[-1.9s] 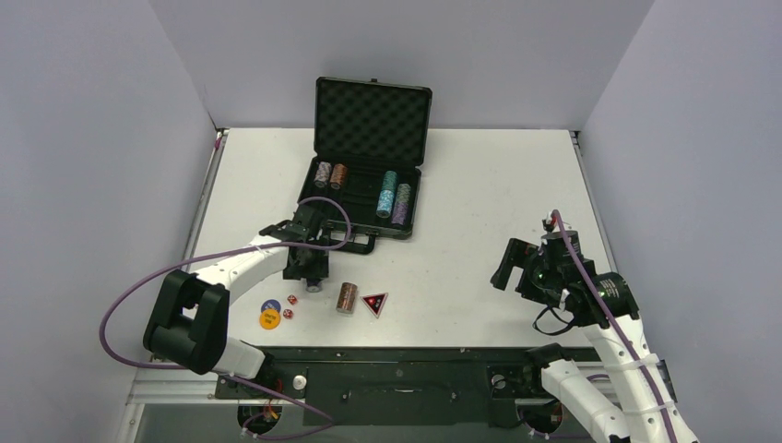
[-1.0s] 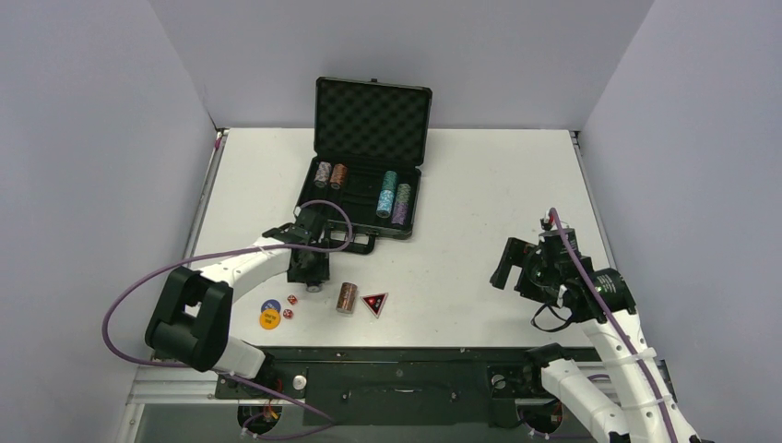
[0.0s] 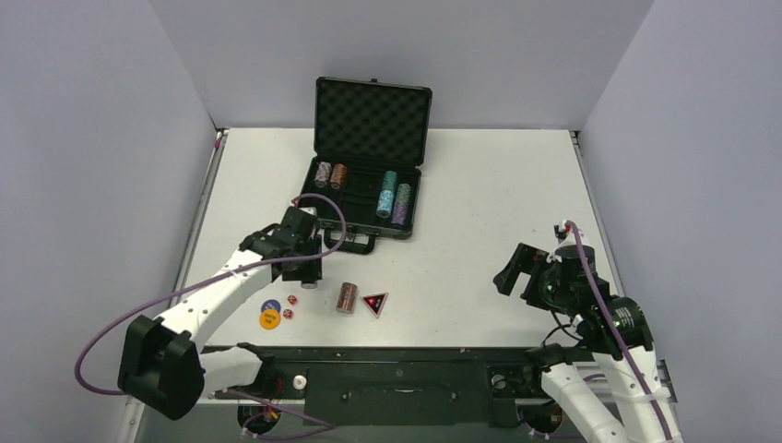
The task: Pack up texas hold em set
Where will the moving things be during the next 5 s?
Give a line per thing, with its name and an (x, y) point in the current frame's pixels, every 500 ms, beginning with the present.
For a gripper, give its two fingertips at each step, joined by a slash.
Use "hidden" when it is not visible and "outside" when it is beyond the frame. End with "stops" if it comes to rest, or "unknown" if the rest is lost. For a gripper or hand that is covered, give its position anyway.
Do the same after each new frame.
purple poker chip stack: (310, 277) (309, 278) (308, 280) (308, 266) (317, 239) (324, 207) (319, 202) (313, 198) stops
robot's left gripper: (305, 276)/(316, 276) (303, 276)/(315, 276) (302, 281)/(314, 280) (303, 266)/(315, 265) (314, 229)/(326, 230) (320, 204)/(331, 205) (309, 181)/(320, 182) (311, 195)/(321, 197) (304, 199)/(315, 201) stops
robot's right gripper: (495, 277)/(528, 291) (492, 280)/(522, 295) (499, 280)/(528, 304) (504, 258)/(533, 284) (494, 246)/(526, 264) (492, 249)/(525, 263) (490, 248)/(525, 260) (493, 249)/(527, 259) stops

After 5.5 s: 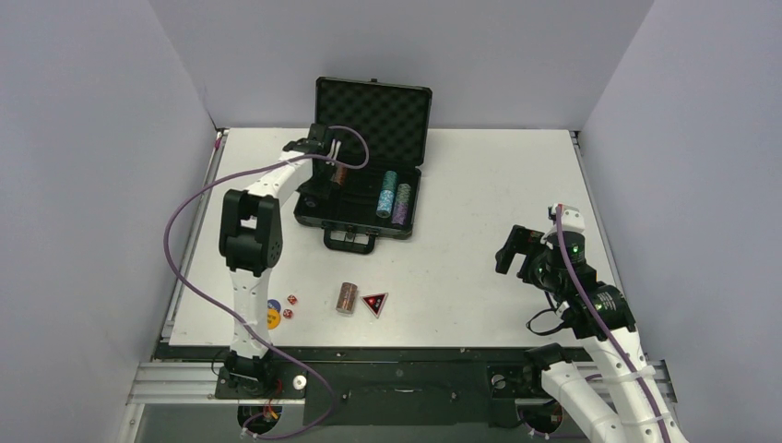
robot's left gripper: (309, 196)/(319, 199) (310, 192)/(320, 195) (303, 183)/(333, 191) (296, 162)/(327, 166) (244, 154)/(278, 135) (213, 214)/(245, 188) (241, 238)/(278, 227) (277, 259)/(309, 257) (279, 280)/(307, 273) (272, 293)/(287, 285) (282, 297)/(293, 290)
robot's right gripper: (497, 253)/(532, 263) (497, 254)/(532, 264) (496, 254)/(532, 264) (496, 255)/(532, 264) (491, 255)/(526, 264) (479, 256)/(513, 263) (469, 254)/(502, 261) (460, 252)/(491, 260) (461, 258)/(493, 266) (468, 258)/(501, 266) (474, 262)/(508, 270)

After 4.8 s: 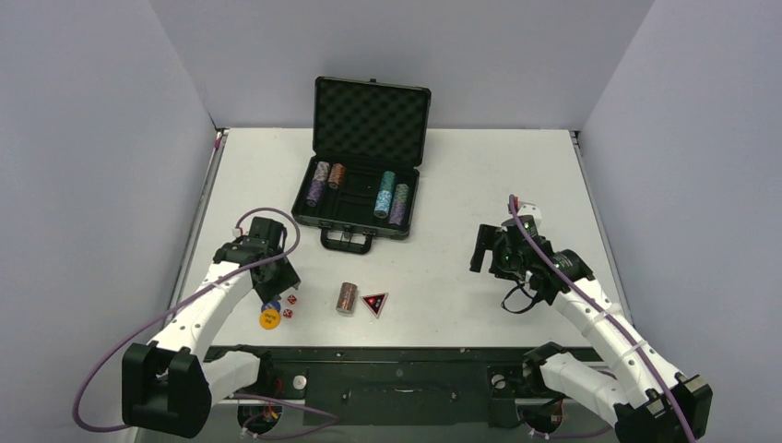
red die: (292, 299) (292, 299) (292, 299) (292, 299) (292, 299) (291, 298) (291, 280) (292, 254) (296, 231) (302, 210) (305, 202)
robot's left gripper: (281, 295)/(293, 288) (283, 302)/(293, 295) (287, 302)/(294, 296) (286, 300)/(292, 296) (288, 300)/(291, 298) (288, 299)/(291, 296) (288, 279)/(291, 277) (288, 255)/(291, 253) (289, 229)/(292, 227) (299, 210)/(301, 208) (303, 197)/(306, 195)

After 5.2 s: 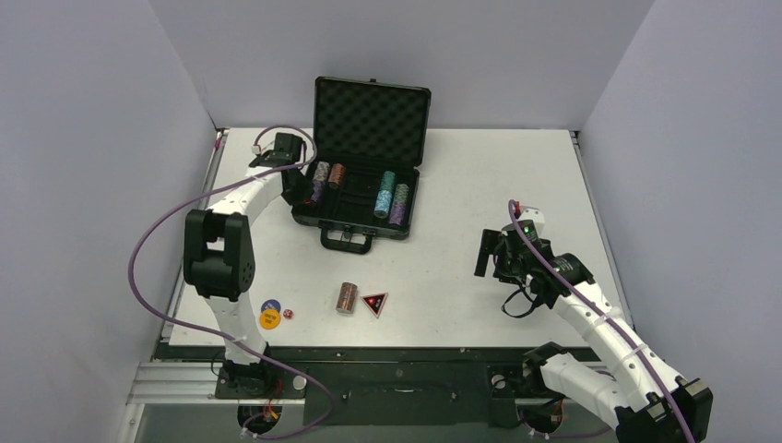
robot's left gripper: (304, 201)/(307, 199) (304, 203)/(307, 201) (305, 204)/(308, 202) (300, 205)/(308, 199) (295, 198)/(307, 189) (248, 209)/(277, 187) (239, 246)/(267, 220) (246, 282)/(271, 252) (256, 308)/(278, 277) (264, 326)/(285, 296) (274, 329)/(288, 307)

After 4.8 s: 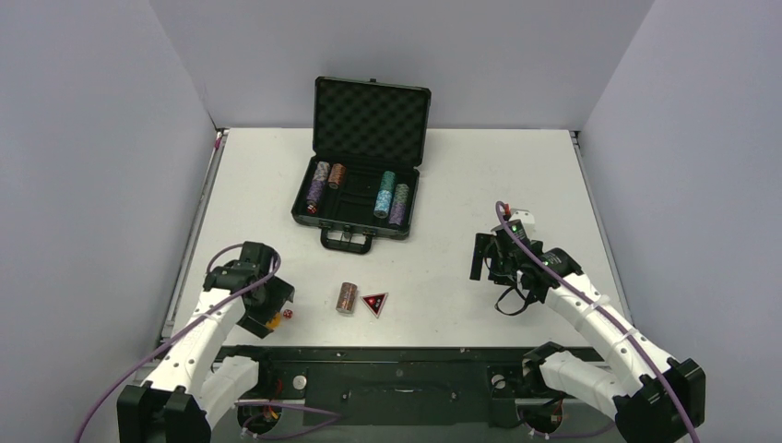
red die: (287, 313) (287, 313) (287, 313) (287, 313) (288, 314) (286, 312) (289, 294) (287, 275) hidden (295, 237) (301, 207)
robot's left gripper: (272, 327)/(288, 303) (277, 323)/(287, 306) (280, 321)/(288, 308) (282, 321)/(288, 312) (285, 317)/(286, 316) (284, 316)/(285, 314) (287, 293)/(289, 291) (285, 273)/(287, 272) (284, 271)/(287, 270) (293, 233)/(295, 232) (303, 204)/(305, 203)
robot's right gripper: (475, 271)/(510, 277) (476, 271)/(511, 277) (477, 271)/(512, 277) (477, 271)/(512, 277) (477, 270)/(512, 277) (477, 270)/(512, 277) (482, 271)/(517, 279) (497, 265)/(533, 275) (503, 269)/(539, 280) (506, 269)/(541, 280) (517, 268)/(551, 280)

